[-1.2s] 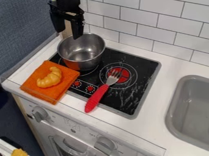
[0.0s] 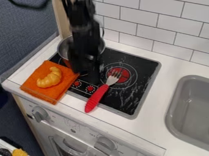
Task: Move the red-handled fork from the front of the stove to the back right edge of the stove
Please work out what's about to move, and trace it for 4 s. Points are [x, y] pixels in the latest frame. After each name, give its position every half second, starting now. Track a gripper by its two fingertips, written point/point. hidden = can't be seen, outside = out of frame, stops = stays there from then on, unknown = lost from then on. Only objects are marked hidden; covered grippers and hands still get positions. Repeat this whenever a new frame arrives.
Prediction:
red-handled fork: [102, 91] [102, 92] [104, 92] [116, 81] [134, 64] [140, 59] [139, 61] stops
black robot gripper: [76, 72]/[94, 84] [88, 89]/[103, 100] [94, 95]/[103, 104] [106, 84]/[114, 91] [125, 68]/[133, 73] [132, 61]/[142, 65] [130, 61]/[143, 64] [127, 61]/[146, 68] [127, 68]/[146, 75]

